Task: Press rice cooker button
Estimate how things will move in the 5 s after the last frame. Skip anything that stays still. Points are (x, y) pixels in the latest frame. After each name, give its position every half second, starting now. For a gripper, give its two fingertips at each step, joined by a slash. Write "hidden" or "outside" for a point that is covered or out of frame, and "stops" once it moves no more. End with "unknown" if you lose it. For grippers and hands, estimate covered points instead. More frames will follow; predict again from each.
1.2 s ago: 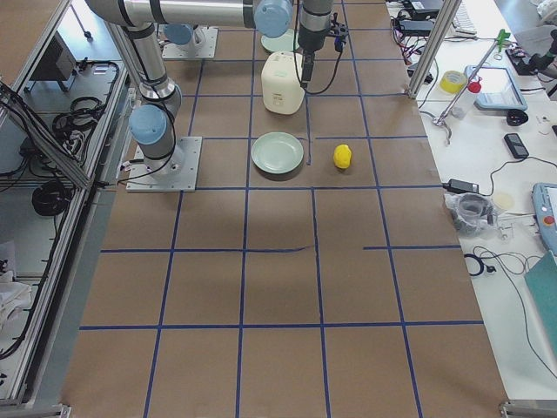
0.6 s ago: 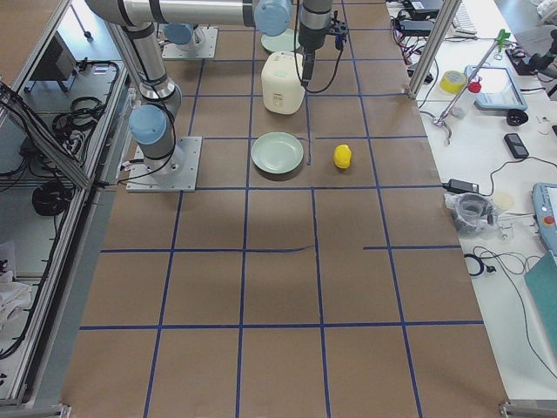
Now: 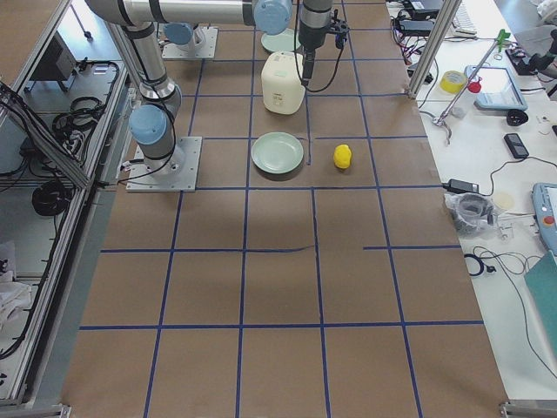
robot gripper: (305, 82)/(305, 80) (303, 73)/(303, 71) (302, 64)/(302, 62) (299, 59)/(299, 57) (289, 63)/(290, 61) (283, 67)/(284, 65) (282, 69)/(283, 68) (282, 72)/(283, 70) (282, 73)/(283, 72) (283, 74)/(284, 72) (294, 62)/(295, 61)

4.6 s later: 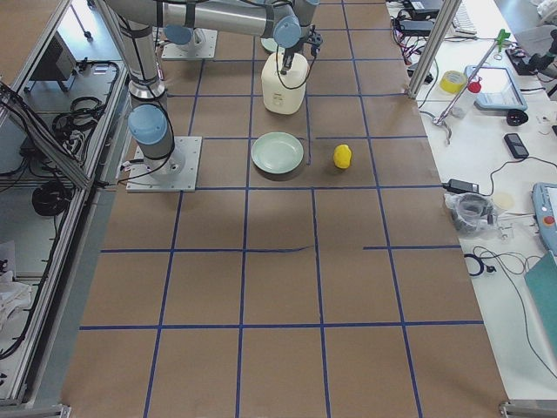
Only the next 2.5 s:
cream rice cooker: (284, 83) (285, 75) (285, 68) stops
robot gripper: (283, 74)/(284, 72) (295, 61)/(296, 59) (307, 49)/(307, 48) (311, 60)/(311, 58) (315, 70)/(315, 69) (318, 77)/(318, 76)

